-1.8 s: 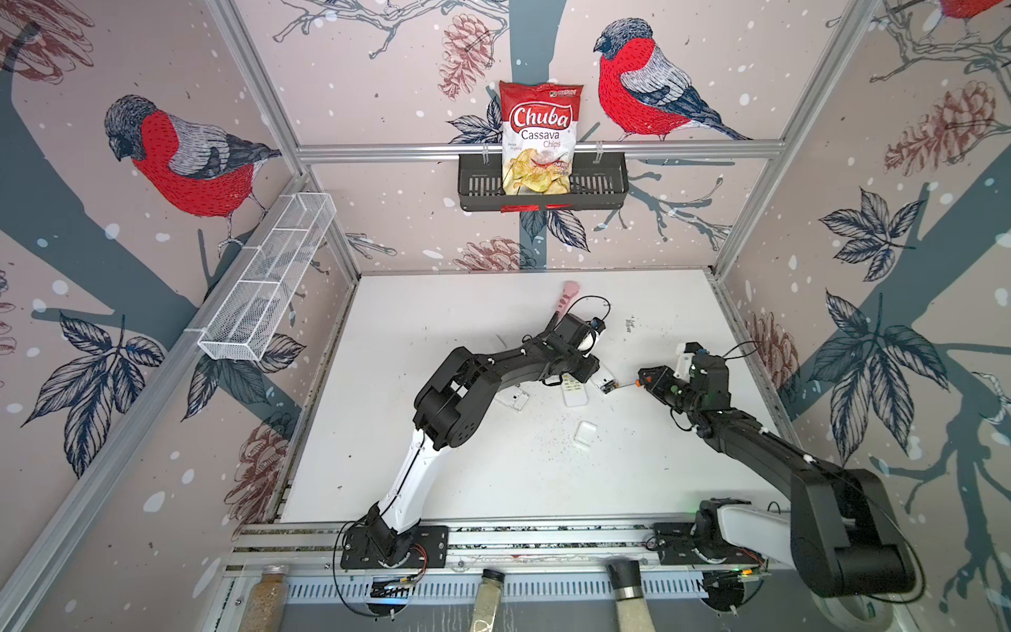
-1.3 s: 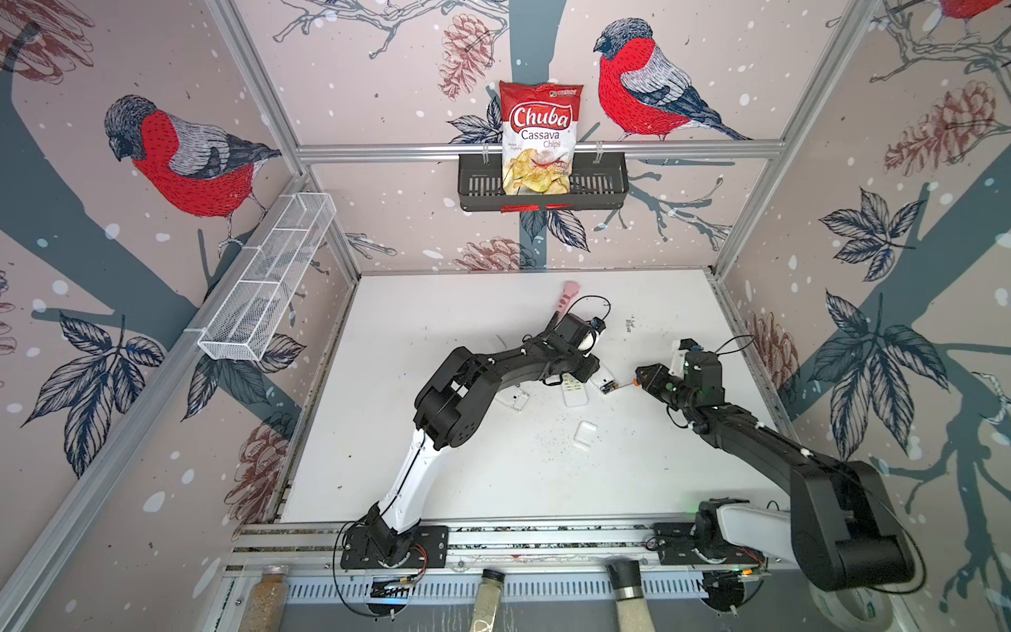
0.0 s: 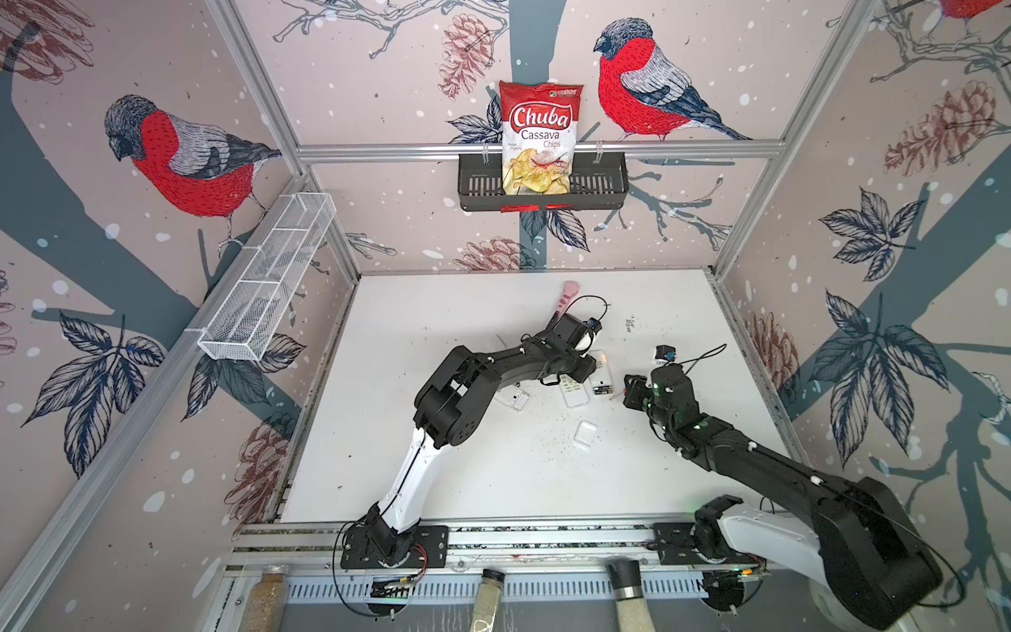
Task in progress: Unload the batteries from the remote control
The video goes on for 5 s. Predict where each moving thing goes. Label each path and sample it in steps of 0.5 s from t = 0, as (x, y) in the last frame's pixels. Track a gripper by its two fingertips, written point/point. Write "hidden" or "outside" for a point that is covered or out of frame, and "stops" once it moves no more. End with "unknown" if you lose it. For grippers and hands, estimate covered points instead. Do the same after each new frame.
orange and black screwdriver: (627, 392) (624, 367) (611, 349) (600, 341) (597, 337) (593, 333) (592, 328) (591, 332) (591, 335) (591, 336) (610, 342)
robot's left gripper: (583, 362)/(595, 370) (547, 344)/(573, 357) (567, 330)/(581, 345) (580, 336)/(586, 349) (592, 347)/(594, 353) (590, 346)/(591, 347) (583, 340)/(583, 341) (586, 346)/(587, 346) (585, 345)/(586, 346) (584, 347)/(585, 348) (568, 329)/(588, 357)
robot's right gripper: (626, 378)/(633, 379) (640, 342)/(645, 344) (610, 330)/(614, 331) (597, 328)/(600, 329) (590, 326)/(593, 327) (587, 325)/(593, 327) (588, 319)/(594, 322) (582, 325)/(586, 327) (583, 327)/(585, 328) (582, 329)/(585, 330) (602, 325)/(604, 326)

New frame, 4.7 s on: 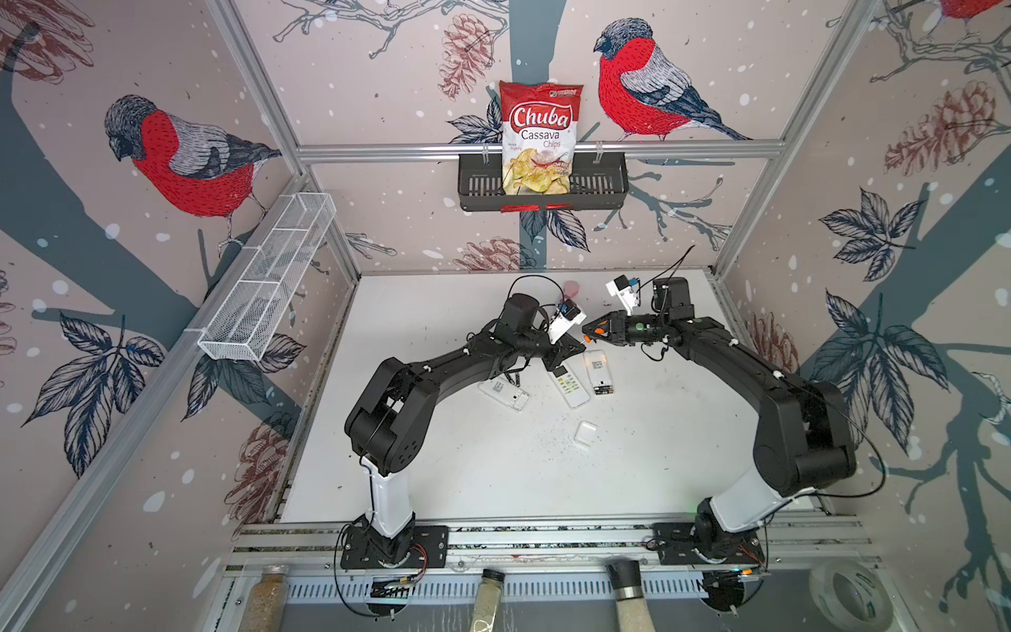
orange and black screwdriver: (591, 337) (627, 346) (633, 382) (631, 384) (628, 384) (625, 385) stops
robot's left gripper: (584, 346)/(585, 348) (555, 314)/(577, 339) (570, 333)/(593, 354) (576, 345)/(598, 366) (574, 353)/(595, 373) stops
robot's right gripper: (583, 330)/(585, 331) (623, 336)/(627, 338) (633, 371)/(639, 373) (632, 374)/(638, 376) (627, 372)/(633, 374) (622, 373)/(628, 375) (614, 372)/(621, 374) (613, 375)/(620, 377) (619, 391)/(625, 394) (620, 386)/(625, 390) (627, 382)/(632, 386)

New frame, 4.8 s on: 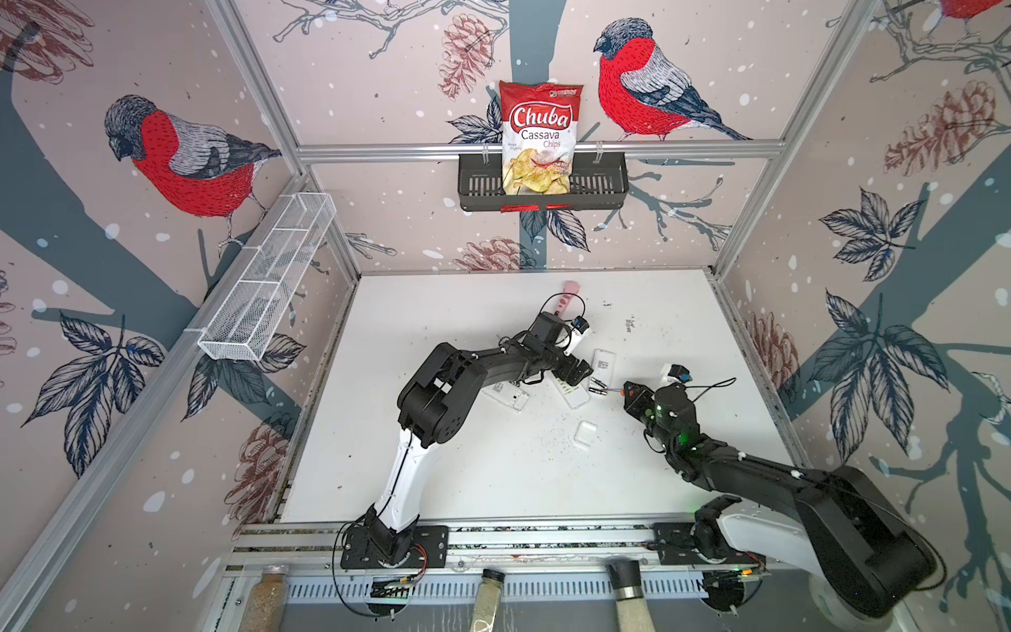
orange and black screwdriver: (622, 392) (622, 390) (622, 390) (625, 389) (643, 372) (634, 363) (628, 365) (639, 381) (641, 392) stops
robot's left gripper: (571, 352)/(592, 371) (570, 353)/(591, 372) (573, 349)/(594, 368) (573, 351)/(595, 370) (567, 358)/(589, 372) (568, 358)/(591, 373) (569, 354)/(592, 369) (579, 356)/(601, 372) (585, 360)/(598, 369) stops
robot's right gripper: (627, 384)/(632, 388) (626, 376)/(631, 380) (621, 384)/(626, 387) (624, 384)/(629, 387) (652, 359)/(657, 363) (634, 354)/(639, 359) (626, 345)/(631, 349) (648, 368)/(652, 371) (646, 383)/(650, 387) stops

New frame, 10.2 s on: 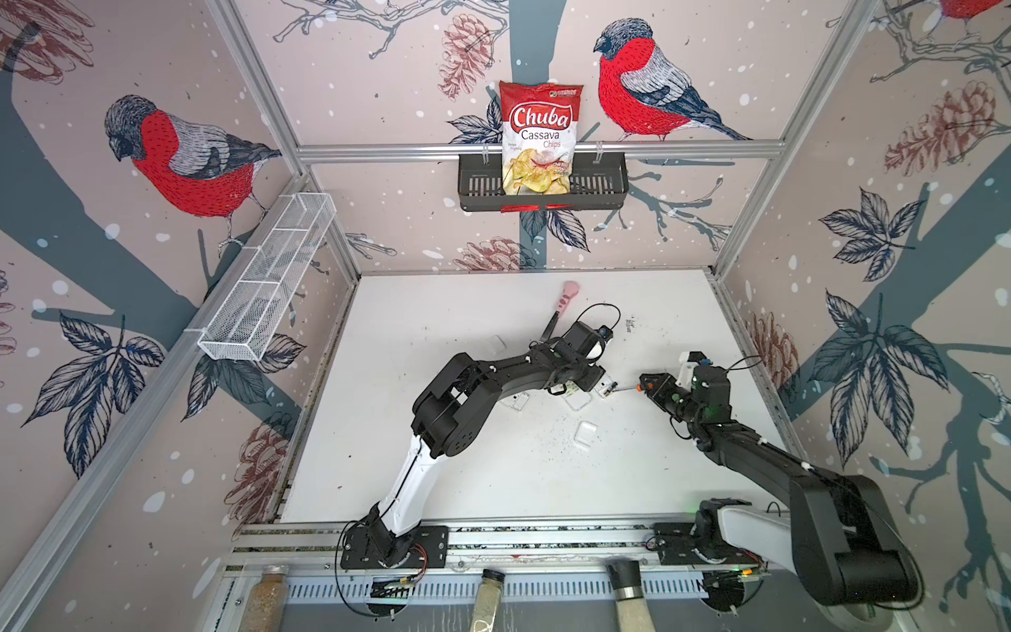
orange and black screwdriver: (637, 387) (635, 384) (627, 383) (619, 383) (618, 376) (606, 354) (580, 334) (564, 331) stops
small black battery: (610, 387) (608, 387) (600, 386) (590, 385) (584, 386) stops
robot's left gripper: (586, 363)/(601, 376) (581, 361)/(597, 374) (582, 359)/(597, 371) (578, 358)/(593, 370) (563, 360)/(579, 371) (552, 349)/(576, 363) (523, 361)/(553, 374) (516, 367)/(548, 379) (521, 361)/(554, 373) (529, 355)/(559, 362) (537, 371)/(570, 370)
robot's right gripper: (642, 377)/(646, 380) (638, 375)/(642, 378) (628, 374)/(632, 378) (621, 372)/(624, 375) (619, 366)/(623, 369) (619, 344)/(623, 348) (571, 320)/(575, 323) (561, 328)/(572, 335) (566, 327)/(582, 333) (593, 335)/(615, 341) (610, 340)/(634, 350)

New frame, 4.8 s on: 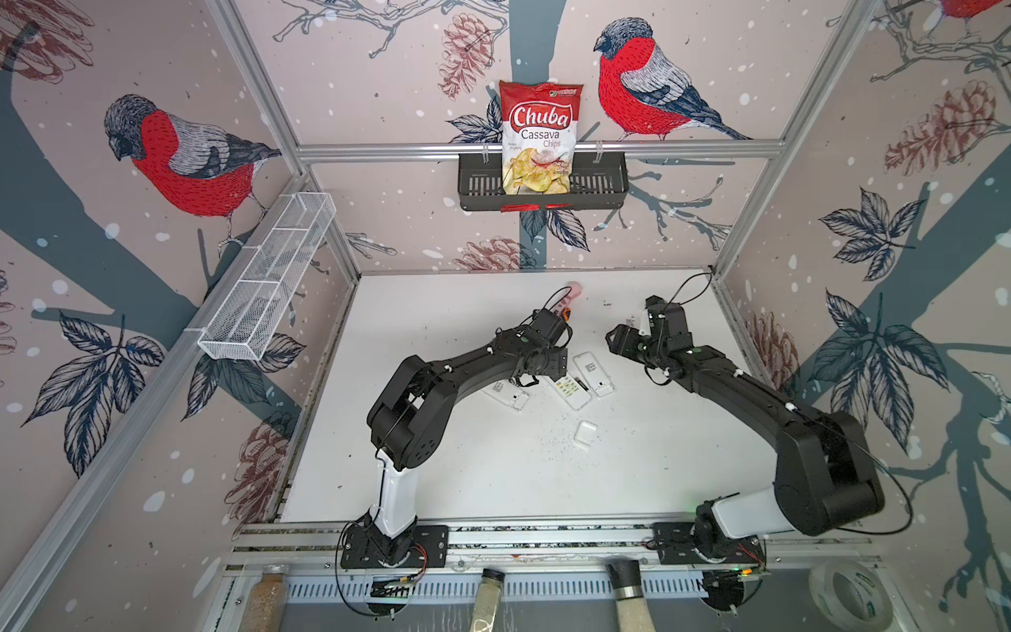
robot's left gripper: (527, 361)/(560, 363) (542, 375)/(573, 369) (538, 380)/(564, 372) (536, 377)/(562, 368) (545, 366)/(568, 358) (533, 361)/(555, 356) (537, 357)/(558, 353) (540, 360)/(560, 356) (542, 360)/(562, 356) (539, 357)/(562, 353) (530, 364)/(563, 357)
robot's right gripper: (607, 337)/(630, 345) (611, 339)/(633, 349) (614, 334)/(636, 344) (614, 333)/(636, 343) (613, 335)/(634, 345) (610, 362)/(612, 363) (587, 393)/(588, 393) (587, 399)/(588, 399) (584, 405)/(584, 405) (582, 400)/(583, 400) (588, 382)/(606, 385)

